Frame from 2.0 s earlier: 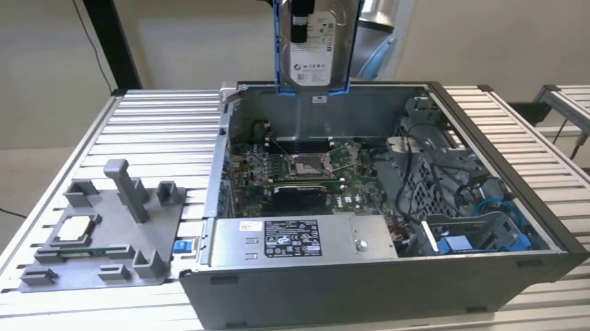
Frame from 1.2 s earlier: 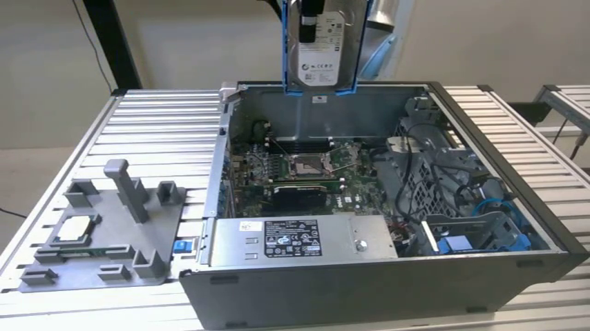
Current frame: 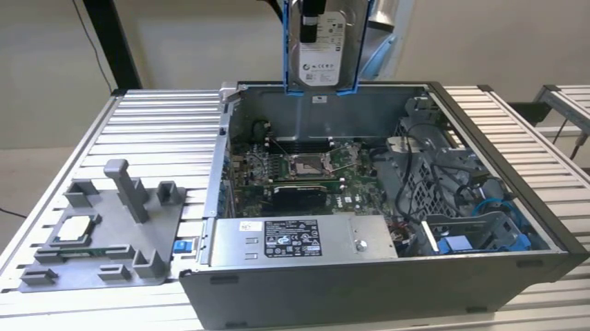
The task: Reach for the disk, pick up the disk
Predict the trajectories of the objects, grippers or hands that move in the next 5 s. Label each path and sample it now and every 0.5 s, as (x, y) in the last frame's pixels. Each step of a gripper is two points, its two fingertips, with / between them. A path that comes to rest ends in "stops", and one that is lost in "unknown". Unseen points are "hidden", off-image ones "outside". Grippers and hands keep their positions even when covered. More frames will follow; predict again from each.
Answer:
hard disk in blue caddy: (325, 40) (327, 41) (329, 44) (331, 47) (332, 50) (334, 53) (336, 56) (338, 59) (340, 61) (342, 64) (346, 66)
gripper: (305, 41)/(305, 41) (306, 43)/(306, 43) (307, 47)/(307, 47) (309, 50)/(309, 50) (310, 54)/(310, 54) (312, 57)/(312, 57) (313, 61)/(313, 61) (314, 64)/(314, 64) (316, 67)/(316, 67) (317, 69)/(317, 69) (319, 71)/(319, 71)

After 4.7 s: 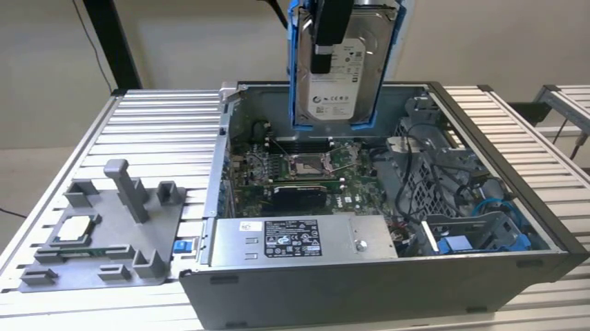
hard disk in blue caddy: (343, 65) (348, 67) (352, 68) (357, 70) (363, 71) (370, 73) (377, 76) (383, 78) (388, 81) (393, 84) (404, 90)
gripper: (317, 70)/(317, 70) (320, 71)/(320, 71) (325, 72)/(325, 72) (331, 74)/(331, 74) (337, 76)/(337, 76) (343, 79)/(343, 79) (349, 81)/(349, 81) (355, 85)/(355, 85) (360, 88)/(360, 88) (366, 92)/(366, 92) (373, 97)/(373, 97)

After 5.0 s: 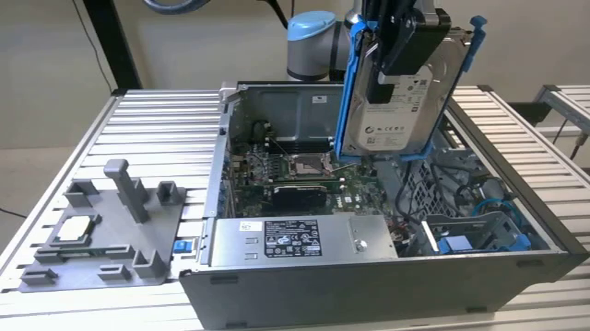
hard disk in blue caddy: (404, 90) (413, 95) (422, 99) (434, 104) (447, 109) (459, 113) (475, 116) (494, 120) (512, 124) (525, 126) (539, 129)
gripper: (373, 97)/(373, 97) (382, 102)/(382, 102) (391, 107)/(391, 107) (401, 112)/(401, 112) (411, 117)/(411, 117) (423, 121)/(423, 121) (439, 124)/(439, 124) (458, 127)/(458, 127) (479, 131)/(479, 131) (499, 135)/(499, 135) (515, 138)/(515, 138)

